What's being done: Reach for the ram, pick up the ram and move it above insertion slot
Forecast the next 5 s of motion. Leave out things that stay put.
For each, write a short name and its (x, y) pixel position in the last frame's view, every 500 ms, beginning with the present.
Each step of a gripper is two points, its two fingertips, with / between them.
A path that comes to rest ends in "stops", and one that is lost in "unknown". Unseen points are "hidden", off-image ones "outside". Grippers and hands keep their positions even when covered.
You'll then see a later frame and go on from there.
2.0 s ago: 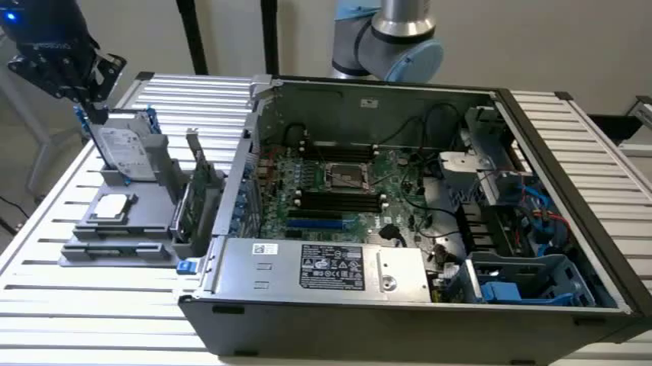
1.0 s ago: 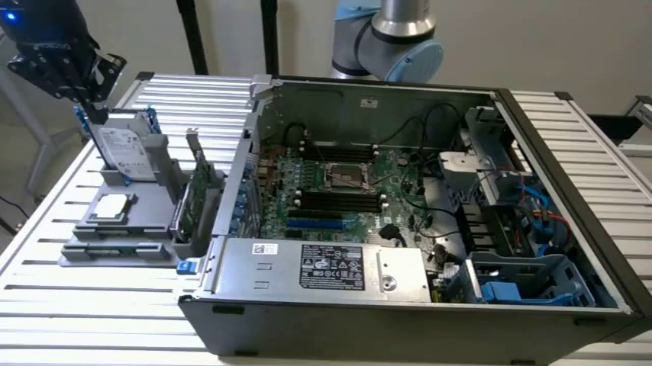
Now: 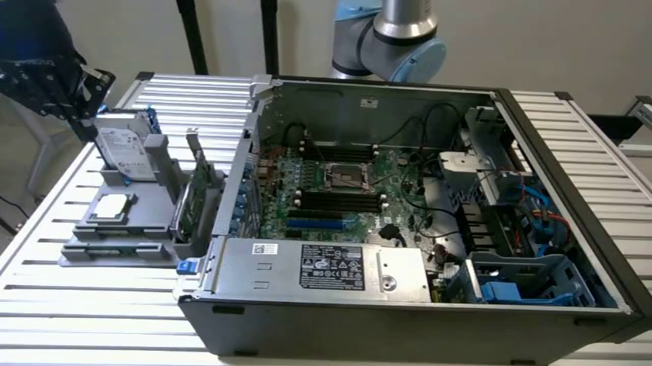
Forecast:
gripper: (93, 137)/(92, 137) (86, 149)/(85, 149) (79, 162)/(79, 162) (75, 174)/(74, 174) stops

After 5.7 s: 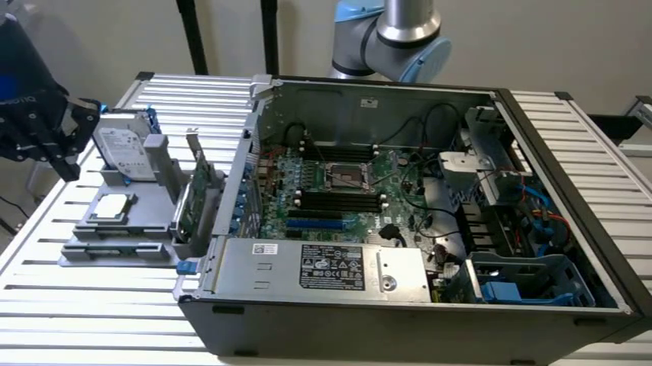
gripper: (75, 177)/(75, 177) (75, 178)/(75, 178) (76, 179)/(75, 180) (76, 181)/(75, 181) (76, 182)/(75, 182) (76, 183)/(76, 184) (76, 185)/(76, 185) (77, 186)/(76, 187) stops

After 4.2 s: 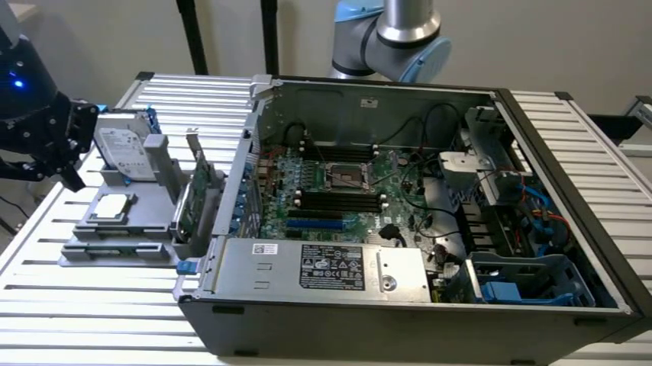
gripper: (77, 188)/(77, 189) (78, 190)/(77, 190) (79, 192)/(78, 192) (80, 193)/(80, 193) (82, 194)/(82, 195) (84, 196)/(84, 196) (85, 197)/(85, 197) (86, 197)/(86, 198) (86, 197)/(86, 198) (89, 192)/(84, 205) (93, 194)/(86, 211)

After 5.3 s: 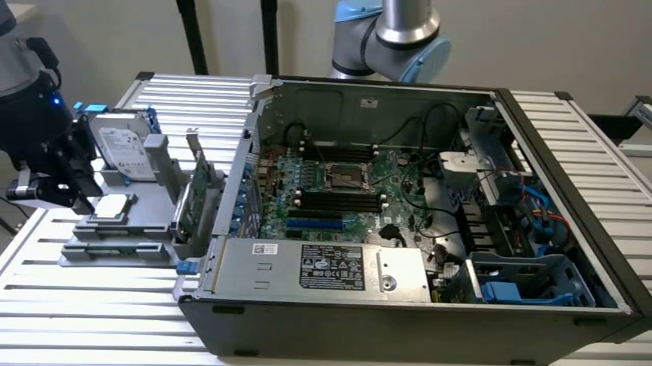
gripper: (95, 197)/(88, 214) (97, 203)/(90, 220) (99, 209)/(92, 225) (102, 213)/(95, 230) (104, 217)/(98, 234) (107, 221)/(101, 238) (109, 225)/(104, 242) (112, 229)/(106, 245) (114, 234)/(108, 250) (116, 238)/(110, 254) (118, 241)/(113, 257)

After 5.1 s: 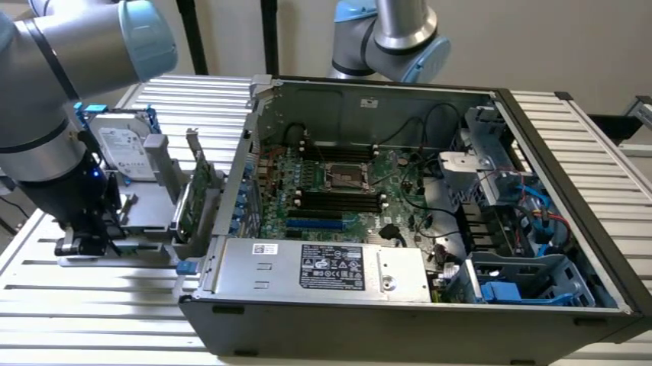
green RAM stick: (113, 250) (113, 250) (113, 250) (113, 250) (113, 250) (113, 250) (113, 250) (113, 250) (110, 246) (106, 242) (102, 237)
gripper: (118, 242)/(113, 258) (120, 245)/(115, 261) (120, 245)/(115, 261) (119, 250)/(117, 257) (118, 252)/(118, 254) (118, 252)/(118, 254) (119, 252)/(118, 254) (119, 252)/(118, 254) (119, 252)/(118, 254) (116, 247)/(115, 249) (111, 240)/(110, 242)

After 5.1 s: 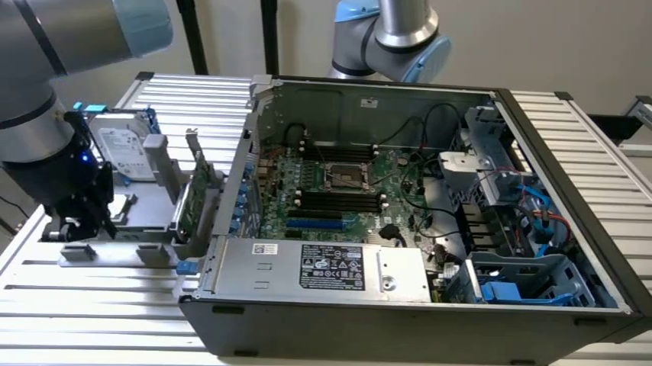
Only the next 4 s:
green RAM stick: (101, 236) (102, 227) (103, 217) (106, 207) (112, 196) (119, 184) (128, 170) (138, 160) (147, 151)
gripper: (109, 238)/(108, 240) (106, 229)/(105, 231) (108, 219)/(107, 221) (112, 208)/(111, 210) (120, 197)/(119, 199) (130, 184)/(129, 186) (140, 171)/(139, 173) (149, 156)/(149, 158) (164, 149)/(163, 151)

